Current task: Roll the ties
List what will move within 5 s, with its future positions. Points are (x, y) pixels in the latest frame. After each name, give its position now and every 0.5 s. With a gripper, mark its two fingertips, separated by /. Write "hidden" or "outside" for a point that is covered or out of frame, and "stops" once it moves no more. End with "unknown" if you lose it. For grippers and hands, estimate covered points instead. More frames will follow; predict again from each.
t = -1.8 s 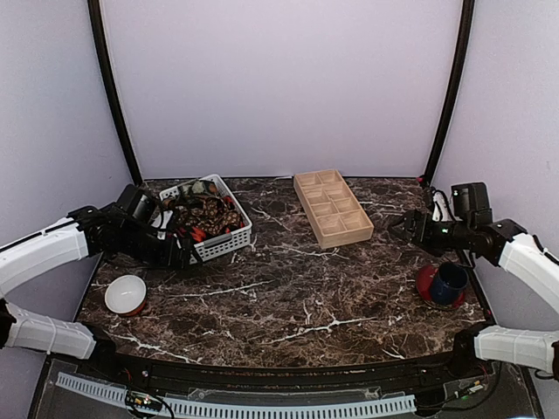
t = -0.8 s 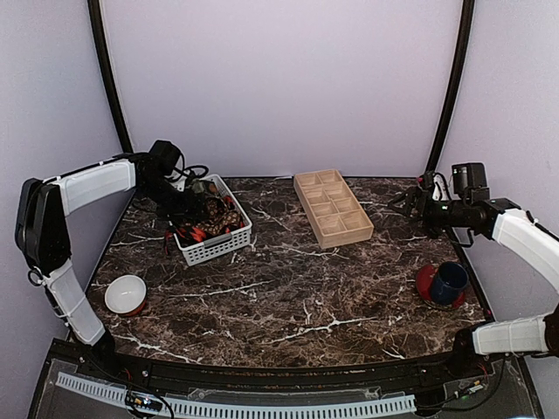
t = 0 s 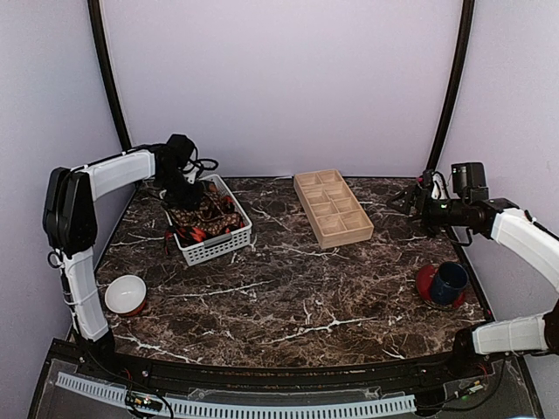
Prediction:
brown floral tie: (203, 210) (214, 154) (224, 102) (270, 181) (302, 241) (312, 268) (320, 290) (320, 290) (320, 289) (322, 287) (331, 283)
robot's left gripper: (196, 207)/(197, 207) (192, 139)/(193, 139) (210, 63)/(210, 62) (219, 75)/(219, 75) (289, 219)/(308, 223) (236, 287)/(251, 300) (245, 327)/(257, 347) (255, 319)/(268, 338) (254, 319)/(254, 319) (237, 305)/(247, 319) (258, 315)/(270, 339)
robot's right gripper: (387, 203)/(406, 221) (388, 195)/(406, 214) (387, 186)/(404, 205) (386, 183)/(401, 202) (388, 194)/(407, 212) (366, 241)/(389, 247) (350, 297)/(376, 295) (345, 309)/(376, 303) (371, 302)/(372, 301) (384, 280)/(385, 280) (387, 261)/(388, 261)

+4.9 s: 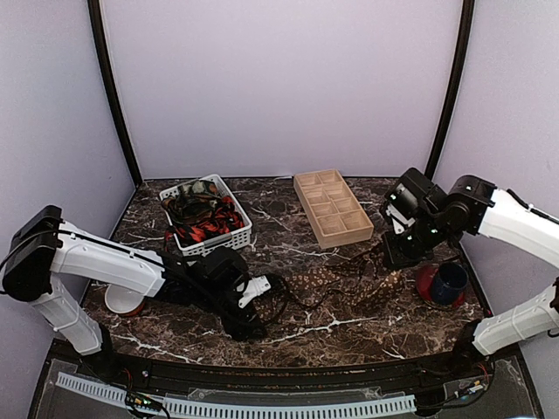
brown floral tie: (330, 284) (334, 281) (339, 279) (343, 276) (345, 275) (347, 278) (327, 293) (302, 301) (294, 297) (290, 296) (286, 295)
robot's left gripper: (255, 313)/(266, 335) (269, 315)/(274, 326) (264, 311)/(272, 332) (279, 314)/(282, 319) (276, 307)/(284, 326) (287, 310)/(287, 311) (221, 279)/(221, 280) (216, 286)/(217, 287) (207, 291)/(210, 296) (235, 273)/(244, 294) (259, 314)/(265, 326)
robot's right gripper: (385, 263)/(386, 263) (393, 258)/(394, 258) (396, 257)/(397, 257) (404, 253)/(405, 253) (406, 253)/(407, 253) (416, 251)/(417, 251) (420, 266)/(421, 266) (383, 274)/(384, 274) (376, 285)/(386, 284) (365, 255)/(384, 255) (364, 282)/(381, 282)

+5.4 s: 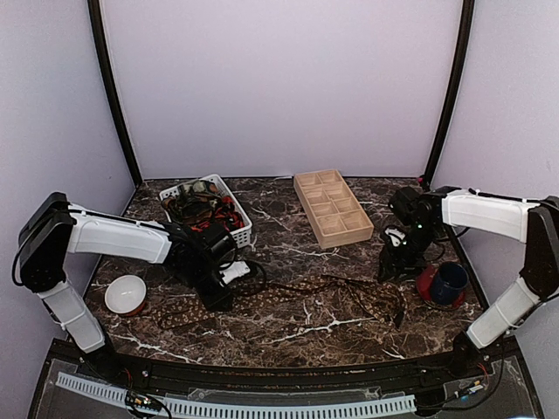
robot's left gripper: (227, 303)/(231, 311) (219, 297)/(224, 306) (231, 302)/(236, 312) (230, 306)/(234, 315) (253, 286)/(261, 303) (279, 286)/(288, 302) (277, 288)/(285, 303) (273, 292)/(280, 304) (271, 290)/(280, 305) (273, 289)/(282, 305) (265, 287)/(275, 300)
robot's right gripper: (379, 281)/(395, 281) (380, 249)/(395, 249) (369, 296)/(384, 296) (377, 259)/(391, 258) (365, 282)/(379, 282) (368, 308)/(386, 306) (378, 317)/(386, 315) (384, 274)/(385, 274) (388, 268)/(400, 266) (378, 279)/(392, 280) (370, 276)/(383, 277)

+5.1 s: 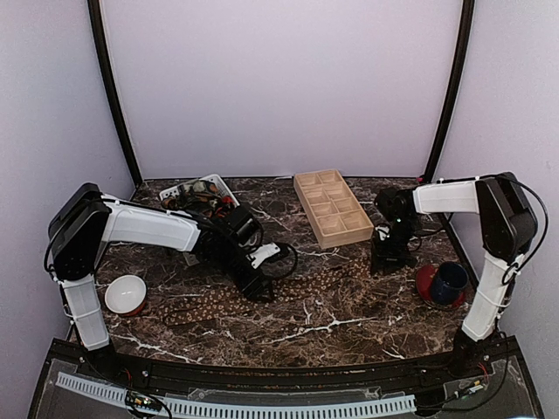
brown floral tie: (291, 288) (306, 281) (307, 281) (313, 281) (313, 281) (314, 281) (335, 275) (349, 271) (344, 271) (345, 271) (351, 271)
robot's left gripper: (263, 287)/(273, 300) (259, 291)/(270, 303) (264, 291)/(272, 301) (269, 300)/(273, 305) (267, 300)/(271, 305) (257, 284)/(267, 293) (256, 278)/(267, 288) (263, 279)/(276, 290) (273, 283)/(283, 292) (264, 281)/(275, 290) (265, 279)/(276, 287)
robot's right gripper: (373, 273)/(385, 274) (388, 261)/(401, 263) (386, 257)/(396, 258) (402, 249)/(407, 249) (368, 240)/(375, 242) (354, 267)/(361, 268) (400, 256)/(405, 258) (388, 247)/(398, 251) (397, 256)/(407, 259) (382, 247)/(390, 250) (403, 255)/(410, 258)

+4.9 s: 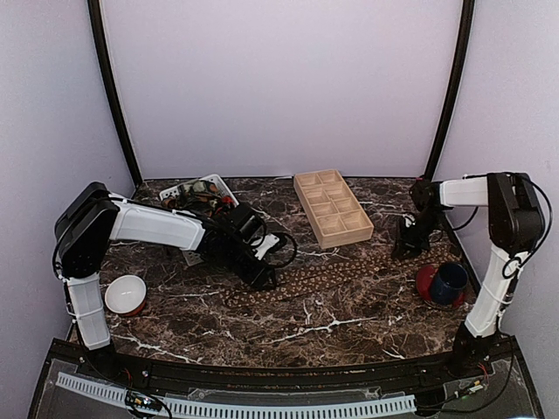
brown floral tie: (348, 271) (359, 270) (359, 270) (359, 270) (359, 270) (364, 271) (367, 271) (367, 271) (374, 270) stops
robot's left gripper: (265, 279)/(276, 287) (274, 272)/(284, 278) (284, 271)/(294, 277) (291, 276)/(298, 281) (293, 280)/(294, 280) (298, 280)/(299, 281) (291, 289)/(292, 289) (275, 284)/(289, 299) (295, 285)/(306, 299) (283, 280)/(301, 301) (265, 283)/(284, 286)
robot's right gripper: (393, 256)/(399, 259) (409, 229)/(417, 233) (373, 241)/(381, 243) (370, 257)/(377, 258) (375, 257)/(375, 257) (376, 250)/(379, 250) (369, 257)/(379, 257) (374, 264)/(382, 264) (380, 259)/(389, 260) (377, 255)/(387, 257) (344, 248)/(355, 252)

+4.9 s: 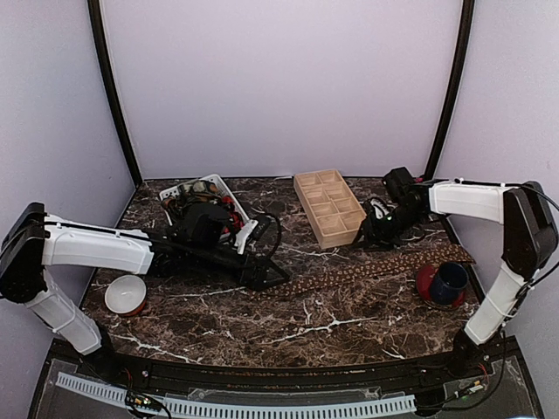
robot's left gripper: (268, 271)/(288, 279) (257, 295)/(277, 290) (245, 298)/(267, 293) (225, 252)/(248, 258) (243, 274)/(261, 301) (238, 278)/(254, 303) (242, 278)/(253, 303) (247, 286)/(254, 307) (253, 290)/(256, 301) (255, 275)/(257, 282) (259, 277)/(261, 283)
robot's right gripper: (352, 246)/(363, 250) (336, 266)/(346, 270) (337, 266)/(347, 269) (331, 230)/(344, 235) (306, 252)/(317, 257) (280, 270)/(288, 274) (279, 280)/(281, 281) (283, 282)/(284, 283) (286, 286)/(287, 286) (274, 288)/(275, 289) (285, 279)/(291, 280)

